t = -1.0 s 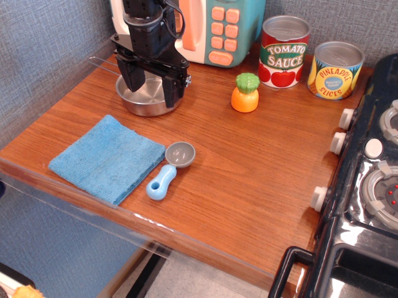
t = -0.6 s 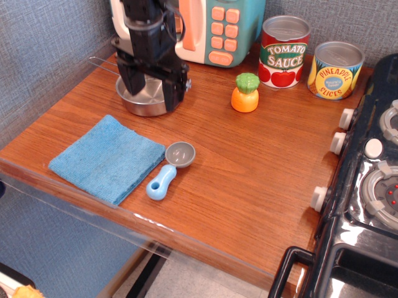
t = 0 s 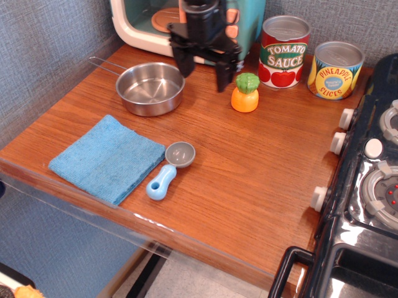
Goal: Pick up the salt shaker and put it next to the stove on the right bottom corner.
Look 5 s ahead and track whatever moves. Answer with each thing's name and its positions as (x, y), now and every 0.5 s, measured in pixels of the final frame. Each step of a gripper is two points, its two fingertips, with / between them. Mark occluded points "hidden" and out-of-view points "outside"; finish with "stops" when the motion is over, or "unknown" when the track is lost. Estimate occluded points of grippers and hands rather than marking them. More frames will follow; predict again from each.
orange toy pineapple with green top: (246, 93) (246, 93) (246, 93) (245, 93) (244, 92) (240, 121) (234, 168) (245, 184) (249, 194) stops
black robot gripper: (187, 76)/(221, 91) (219, 70)/(255, 82) (220, 91)/(255, 103) (220, 95)/(254, 108) (226, 99)/(253, 107) (221, 123)/(246, 138) (213, 164)/(235, 189) (225, 175)/(247, 205) (228, 176)/(254, 212) (218, 126)/(255, 153) (197, 121)/(235, 147)

